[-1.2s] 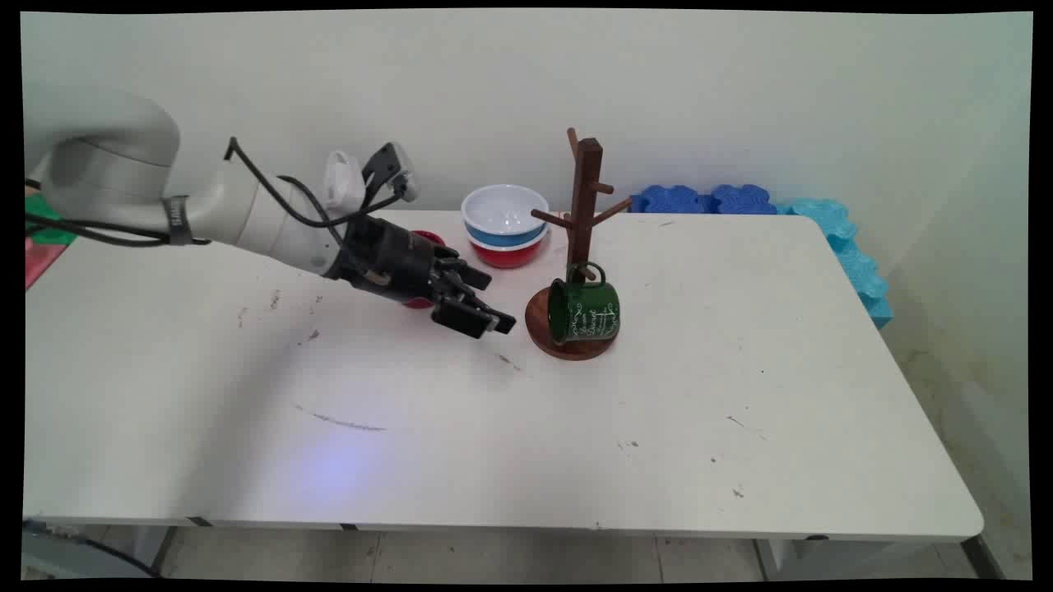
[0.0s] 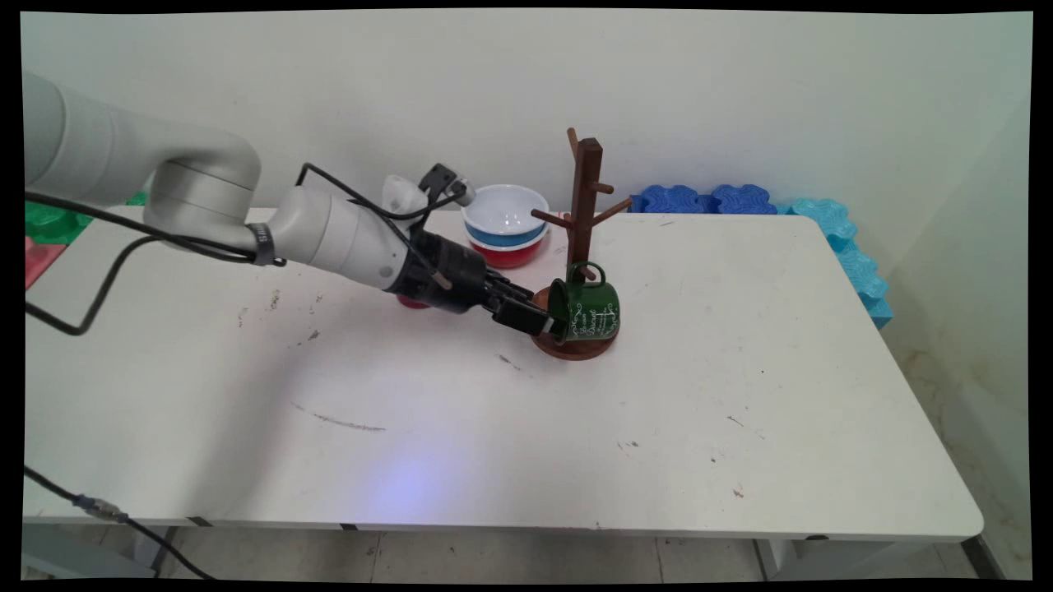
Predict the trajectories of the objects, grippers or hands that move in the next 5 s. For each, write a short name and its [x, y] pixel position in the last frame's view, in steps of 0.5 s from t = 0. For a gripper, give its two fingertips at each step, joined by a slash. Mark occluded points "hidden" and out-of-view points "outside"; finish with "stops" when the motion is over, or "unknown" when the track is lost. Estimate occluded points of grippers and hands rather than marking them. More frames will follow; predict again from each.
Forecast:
green mug: [584, 307] [588, 306] [591, 305] [595, 304] [601, 303] [602, 303] [603, 308] [596, 311] [581, 311] [535, 302] [494, 295]
black robot gripper: [563, 332]/[564, 319] [573, 330]/[573, 319] [583, 327]/[582, 319] [592, 325]/[590, 318] [596, 322]/[594, 315] [596, 323]/[594, 317] [594, 330]/[593, 324] [583, 334]/[583, 327] [564, 334]/[564, 328] [514, 325]/[516, 319] [472, 319]/[474, 312]

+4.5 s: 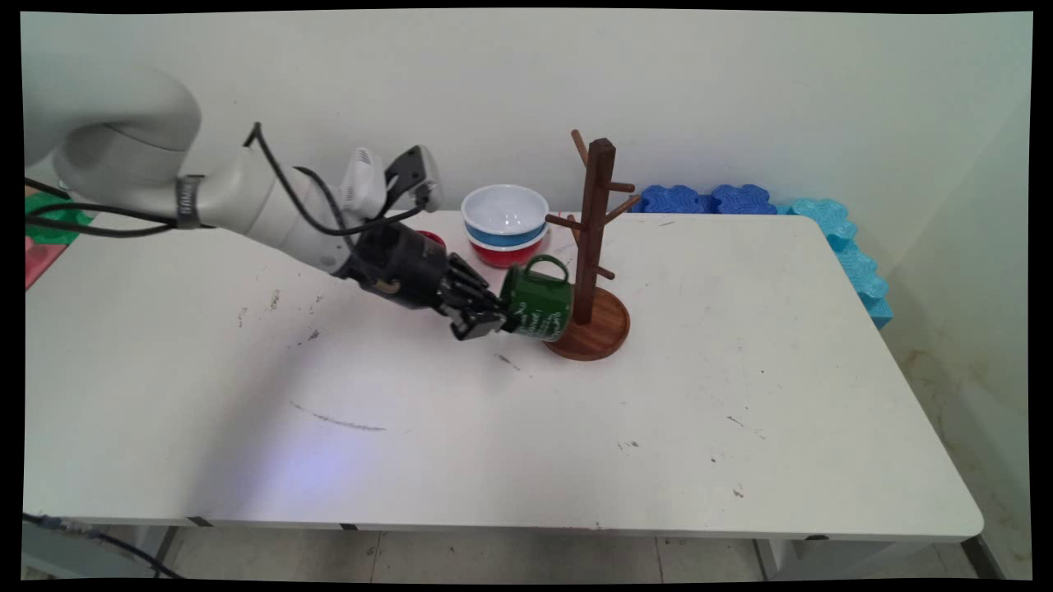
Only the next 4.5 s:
green mug: [538, 303] [497, 296] [456, 288] [416, 283] [393, 289] [387, 299] [392, 307] [394, 312] [396, 316] [394, 327]
black robot gripper: [517, 326]/[518, 319] [474, 319]/[477, 313] [432, 313]/[435, 306] [392, 308]/[395, 301] [370, 314]/[373, 307] [366, 324]/[369, 317] [370, 331]/[373, 324] [374, 336]/[377, 330] [376, 341]/[379, 334] [377, 354]/[381, 331]

